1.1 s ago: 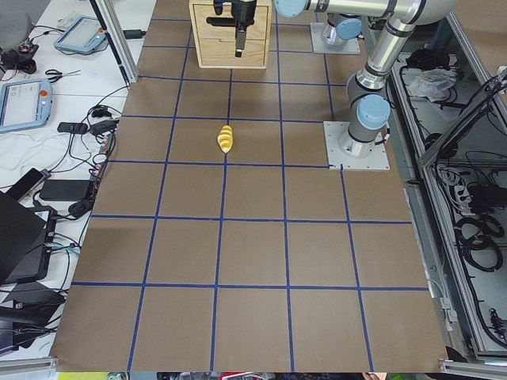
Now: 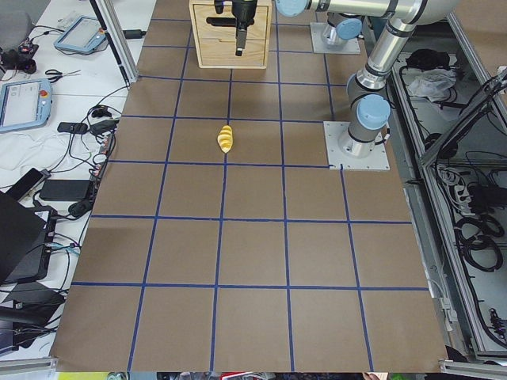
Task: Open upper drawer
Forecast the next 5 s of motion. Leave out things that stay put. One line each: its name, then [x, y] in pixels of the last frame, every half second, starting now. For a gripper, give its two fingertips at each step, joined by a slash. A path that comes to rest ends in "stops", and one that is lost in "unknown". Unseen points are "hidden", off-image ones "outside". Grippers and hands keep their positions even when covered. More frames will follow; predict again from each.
wooden drawer with black handle: [231, 20] [231, 20] [231, 20] [231, 20] [231, 20] [230, 23] [230, 29] [229, 36] [229, 43] [229, 47] [229, 49]
black robot gripper: [238, 55]/[239, 51] [235, 51]/[235, 46] [231, 46]/[231, 42] [229, 44]/[230, 40] [230, 43]/[231, 39] [228, 47]/[229, 44] [222, 58]/[223, 55] [222, 67]/[223, 64] [222, 77]/[223, 73] [225, 77]/[226, 73] [234, 68]/[235, 64]

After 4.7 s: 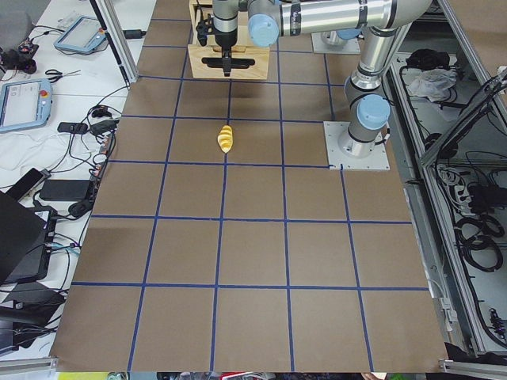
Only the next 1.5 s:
black robot gripper: [227, 76]/[227, 72] [240, 62]/[240, 57] stops

